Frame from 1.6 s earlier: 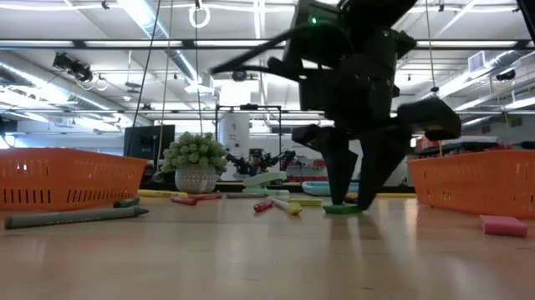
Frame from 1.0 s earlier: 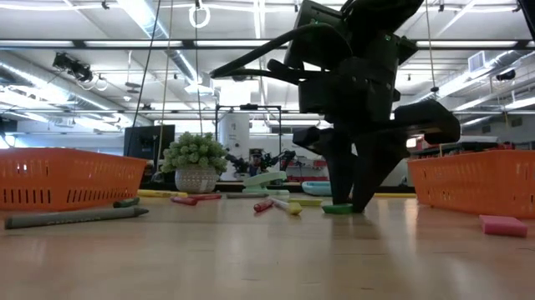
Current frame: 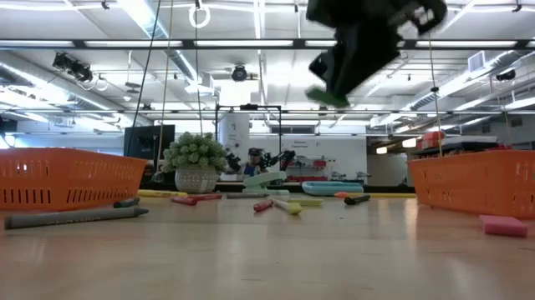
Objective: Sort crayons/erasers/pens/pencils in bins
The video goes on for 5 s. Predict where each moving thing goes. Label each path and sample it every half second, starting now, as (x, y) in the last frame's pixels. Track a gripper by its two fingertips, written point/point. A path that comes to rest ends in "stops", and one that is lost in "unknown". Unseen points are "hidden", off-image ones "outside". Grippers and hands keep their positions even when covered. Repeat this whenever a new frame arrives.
robot's right gripper: (335, 93)/(327, 98) outside outside outside outside outside outside outside outside/(337, 9) outside outside

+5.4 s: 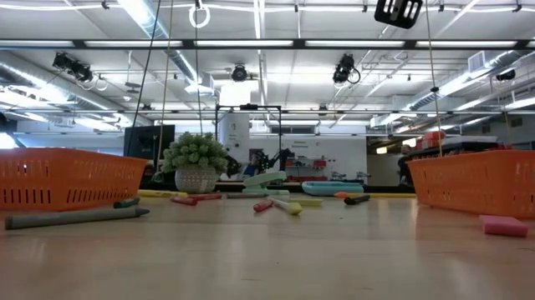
robot's left gripper: outside outside outside outside outside outside (163, 39)/(150, 17) (289, 68)/(293, 57) (314, 106)/(314, 100) (301, 162)/(295, 161) (324, 175)/(322, 175)
robot's right gripper: outside outside outside outside outside outside/(364, 4) (424, 35)/(416, 48) (435, 20)/(429, 33) (409, 33)/(416, 44) (407, 37)/(416, 48) (433, 44)/(438, 54)

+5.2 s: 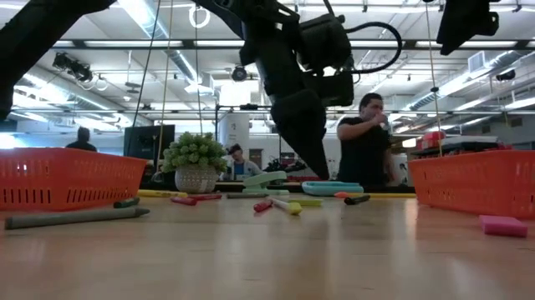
yellow eraser: (305, 203) (305, 203) (305, 203) (305, 203) (331, 132) (357, 62) (369, 13) (331, 5) (246, 10) (87, 28) (44, 184)
gray crayon: (76, 217) (76, 217) (76, 217) (76, 217) (76, 217) (76, 217) (76, 217) (76, 217) (76, 217) (76, 217) (191, 228)
robot's left gripper: (327, 178)/(327, 178) (315, 200)/(313, 201) (312, 205)/(309, 207) (311, 206)/(309, 208) (317, 169)/(317, 167) (360, 64)/(364, 58) outside outside (244, 7)/(243, 1) (98, 25)/(92, 20) outside
robot's right gripper: (441, 44)/(445, 54) (443, 43)/(447, 53) (439, 43)/(446, 54) (430, 44)/(438, 54) (429, 43)/(436, 53) (482, 54)/(489, 61) outside outside outside/(444, 3) outside/(442, 6) outside/(440, 8)

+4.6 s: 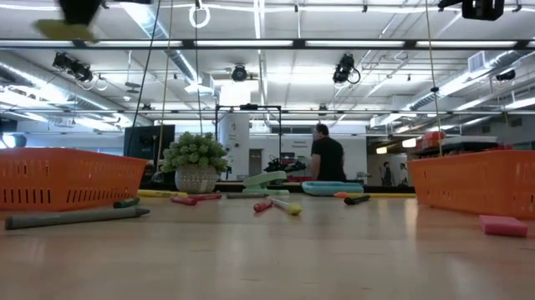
yellow eraser: (65, 31) (41, 208) (39, 219) (39, 219) (40, 219) (41, 219) (40, 219) stops
gray crayon: (76, 217) (209, 229) (285, 222) (333, 217) stops
robot's left gripper: (72, 29)/(64, 24) outside (106, 59)/(91, 51) (89, 173)/(45, 169) (26, 215)/outside (41, 193)/(5, 193) (49, 208)/outside (59, 216)/(7, 219) (52, 227)/(16, 230) (52, 193)/(19, 192) (43, 187)/(5, 188)
robot's right gripper: outside/(442, 5) outside/(439, 9) (422, 5)/(427, 23) (425, 5)/(430, 23) (424, 5)/(430, 24) (424, 6)/(429, 24) (421, 8)/(426, 26) (419, 10)/(424, 27) stops

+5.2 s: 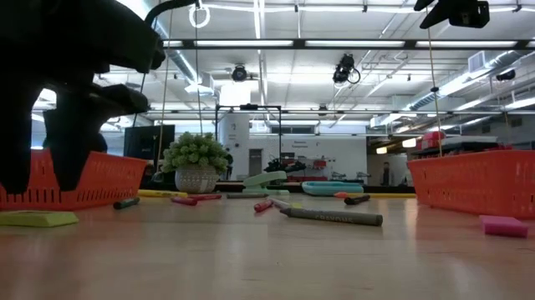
yellow eraser: (36, 219) (36, 219) (37, 219) (38, 219) (16, 166) hidden hidden hidden hidden hidden hidden
robot's left gripper: (65, 189)/(13, 192) (61, 218)/outside (43, 225)/(2, 232) (35, 218)/(2, 222) outside outside outside outside outside outside outside
robot's right gripper: (417, 11)/(423, 28) (417, 11)/(423, 28) (417, 11)/(423, 28) (417, 11)/(423, 28) (414, 13)/(420, 29) (410, 17)/(415, 31) (403, 21)/(409, 33) stops

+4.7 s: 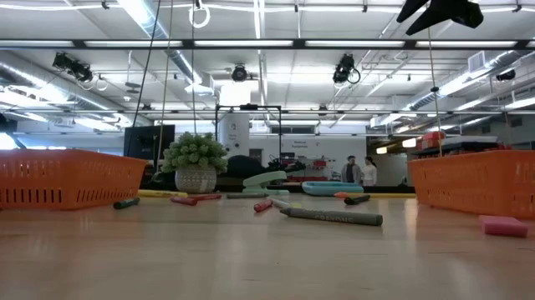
robot's left gripper: outside outside (147, 74)/(159, 57) (210, 115)/(221, 110) (204, 163)/(214, 161) (199, 172)/(210, 171) (204, 176)/(221, 176) (203, 182)/(216, 183) (201, 195)/(211, 197) (206, 202)/(213, 204) (209, 200)/(212, 200)

